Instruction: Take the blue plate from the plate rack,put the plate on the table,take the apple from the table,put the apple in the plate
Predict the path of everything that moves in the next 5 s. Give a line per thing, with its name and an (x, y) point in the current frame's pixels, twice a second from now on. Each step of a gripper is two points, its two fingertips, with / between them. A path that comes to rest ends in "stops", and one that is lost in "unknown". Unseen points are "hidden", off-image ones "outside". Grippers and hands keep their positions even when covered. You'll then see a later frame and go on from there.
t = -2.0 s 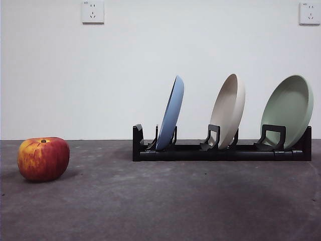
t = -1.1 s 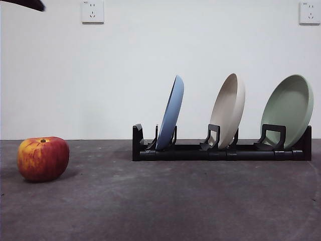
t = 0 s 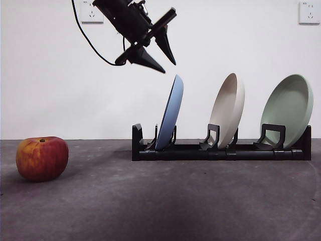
blue plate: (170, 113) (170, 113) (170, 113) (167, 105) (158, 65) (139, 25) (108, 3) (83, 30) (125, 161) (137, 190) (136, 191)
left gripper: (165, 72)/(176, 65) (170, 90)/(189, 77) (176, 85)/(183, 84) (172, 72)/(179, 73) (162, 39)/(170, 40) outside outside outside (143, 162)/(143, 153) (159, 185)/(159, 174) (129, 86)/(144, 81)

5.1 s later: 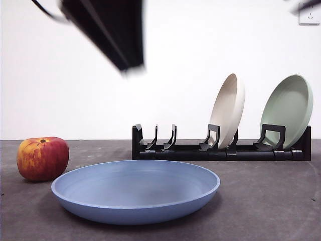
red-yellow apple: (43, 159) (43, 159) (43, 159) (43, 159) (43, 159) (57, 153) (84, 123) (104, 103) (127, 166) (136, 169) (136, 169)
right gripper: (285, 0)/(292, 12) outside (87, 14)/(124, 49) (21, 87)/(79, 105) (10, 154)/(68, 157) (33, 152)/(81, 150) (59, 122)/(108, 117) (77, 102)/(131, 94) (96, 169)/(155, 154) (111, 123)/(178, 116) (149, 23)/(214, 36)

